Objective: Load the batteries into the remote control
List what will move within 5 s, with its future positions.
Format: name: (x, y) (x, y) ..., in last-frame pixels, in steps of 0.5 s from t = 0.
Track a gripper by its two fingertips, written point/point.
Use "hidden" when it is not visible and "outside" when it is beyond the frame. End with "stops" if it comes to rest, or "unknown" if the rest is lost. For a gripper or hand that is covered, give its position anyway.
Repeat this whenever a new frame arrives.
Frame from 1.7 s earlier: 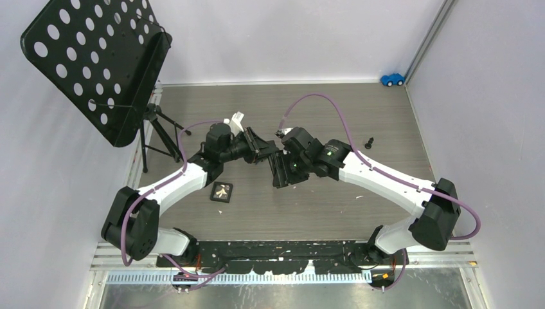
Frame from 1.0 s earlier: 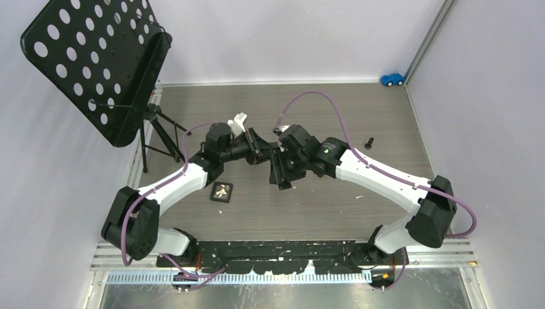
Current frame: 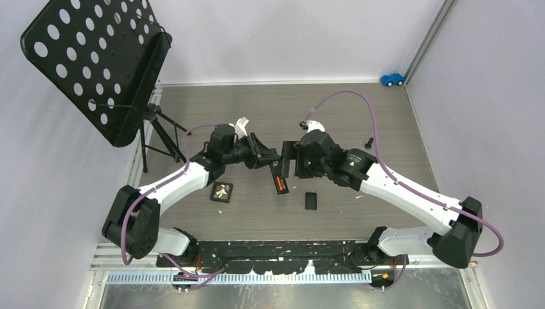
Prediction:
black remote with orange batteries: (277, 174) (270, 174) (267, 173) (265, 173) (264, 173) (263, 172) (262, 172) (261, 172) (266, 162) (277, 149) (281, 142)
robot's left gripper: (278, 159)/(279, 158) (269, 158)/(271, 157) (266, 157)/(268, 156) (264, 156)/(266, 155) (262, 156)/(264, 155) (261, 156)/(263, 155) (259, 156)/(261, 155) (258, 155)/(260, 154) (263, 147)/(265, 146) (272, 130)/(273, 128) (277, 129)/(277, 127)
robot's right gripper: (278, 169)/(300, 169) (308, 177)/(318, 182) (307, 183)/(313, 188) (309, 188)/(313, 192) (309, 184)/(314, 188) (309, 189)/(316, 197) (310, 190)/(314, 194) (309, 192)/(309, 192) (307, 168)/(307, 168) (300, 133)/(300, 133) (286, 129)/(286, 129)

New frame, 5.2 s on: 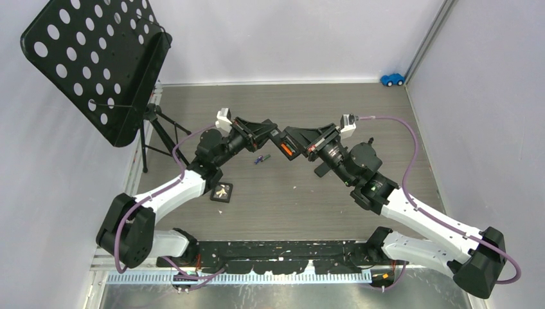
robot's right gripper: (286, 129)/(286, 129) (288, 129)/(288, 129) (288, 129)/(288, 129) (290, 128)/(290, 128) (290, 128)/(290, 128) (290, 128)/(290, 128) (296, 134)/(295, 135) (300, 144)/(300, 146) (301, 149)/(303, 154) (303, 149)/(306, 159) (294, 151)/(297, 157)

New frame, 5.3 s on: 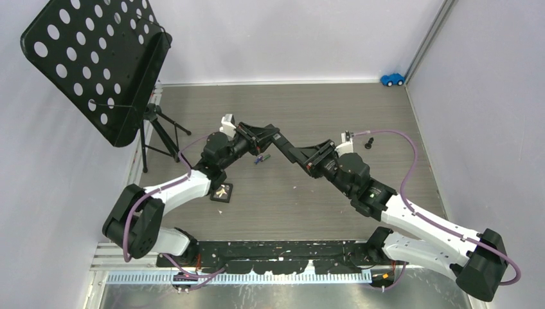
black remote with orange batteries: (284, 144) (279, 142) (278, 152) (275, 166) (274, 164) (277, 158) (302, 142) (319, 136) stops
small black battery cover: (291, 153) (287, 152) (284, 164) (276, 182) (275, 180) (276, 174) hidden hidden hidden hidden hidden
robot's left gripper: (280, 132)/(279, 130) (273, 127)/(273, 125) (279, 139)/(279, 137) (280, 151)/(281, 150) (281, 149)/(281, 148) (275, 150)/(280, 147) (247, 152)/(265, 151) (244, 157)/(263, 157) (243, 158)/(262, 158) (238, 159)/(258, 159) (238, 159)/(258, 159)
robot's right gripper: (291, 149)/(292, 152) (282, 144)/(283, 146) (282, 147)/(286, 153) (275, 166)/(281, 167) (270, 171)/(272, 171) (273, 164)/(274, 164) (304, 134)/(307, 135) (323, 141)/(326, 141) (319, 140)/(329, 139) (320, 144)/(339, 145) (326, 157)/(343, 165)

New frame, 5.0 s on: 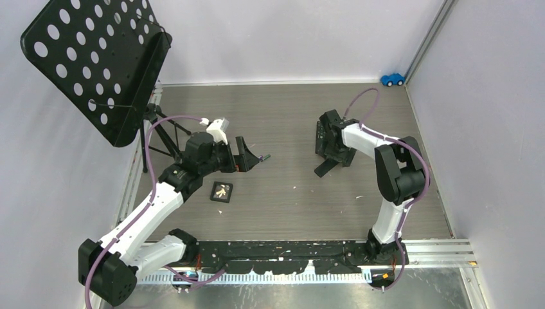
plain black remote: (331, 163) (323, 166) (311, 165) (289, 148) (288, 140) (292, 144) (294, 149) (288, 148) (286, 139) (293, 134) (285, 143)
small black battery cover: (322, 170) (315, 174) (306, 175) (285, 163) (284, 156) (285, 157) hidden hidden hidden (289, 149) (281, 161)
robot's left gripper: (238, 159)/(258, 159) (242, 160)/(261, 160) (262, 165)/(277, 161) (285, 164)/(289, 157) (289, 158)/(290, 155) (283, 162)/(289, 165) (273, 163)/(279, 171) (274, 160)/(280, 167) (278, 154)/(286, 159) (278, 153)/(295, 168) (281, 134)/(287, 133)
robot's right gripper: (327, 158)/(344, 165) (329, 158)/(336, 162) (309, 158)/(315, 163) (288, 137)/(290, 142) (286, 132)/(287, 137) (294, 128)/(306, 137) (293, 147)/(306, 153) (286, 150)/(296, 156) (280, 148)/(284, 149) (286, 144)/(289, 145) (282, 152)/(284, 152)

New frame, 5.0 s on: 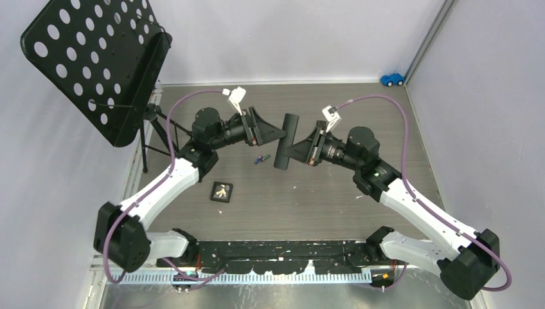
plain black remote: (286, 142) (277, 153) (274, 151) (274, 143) (274, 140) (275, 137) (275, 136) (275, 135) (272, 133) (276, 144) (283, 160)
small black battery cover: (282, 160) (276, 171) (276, 169) (279, 161) (283, 157) (286, 153) (287, 152) (287, 152) (289, 155) (294, 171) (304, 199)
robot's left gripper: (279, 134)/(287, 133) (288, 144)/(288, 144) (285, 144)/(285, 144) (276, 126)/(277, 125) (275, 124)/(275, 122) (275, 125)/(276, 123) (275, 124)/(276, 123) (274, 124)/(276, 122) (274, 123)/(275, 122) (279, 133)/(280, 132) (285, 152)/(287, 151)
robot's right gripper: (283, 151)/(285, 151) (275, 162)/(276, 161) (272, 157)/(278, 156) (273, 145)/(278, 151) (276, 144)/(276, 145) (285, 150)/(285, 152) (286, 150)/(287, 153) (286, 154)/(289, 160) (286, 155)/(289, 160) (292, 158)/(295, 163) (305, 177)/(310, 183)

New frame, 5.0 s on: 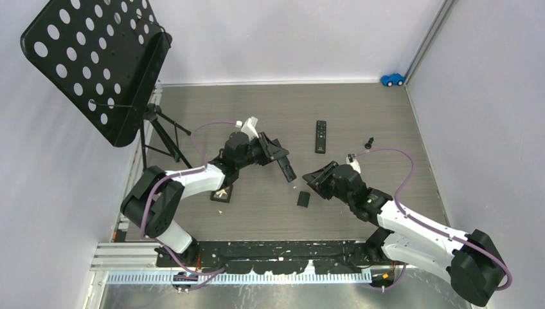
plain black remote: (283, 160) (284, 161) (286, 166) (284, 165) (281, 163) (255, 165) (228, 168) (225, 169) (223, 169) (225, 170) (228, 171)
robot's left gripper: (285, 152)/(287, 151) (292, 154)/(293, 154) (295, 159)/(296, 160) (290, 152)/(290, 153) (286, 149)/(286, 149) (237, 152)/(239, 152) (227, 155)/(230, 154) (224, 154)/(226, 154) (222, 155)/(224, 155) (226, 157)/(228, 157) (229, 158)/(231, 158)
robot's right gripper: (305, 177)/(309, 182) (285, 174)/(297, 176) (277, 178)/(279, 177) (276, 177)/(276, 176) (271, 173)/(275, 172) (282, 158)/(292, 162) (265, 150)/(271, 150) (264, 162)/(272, 152) (259, 161)/(264, 150) (258, 161)/(261, 152) (263, 162)/(265, 158)

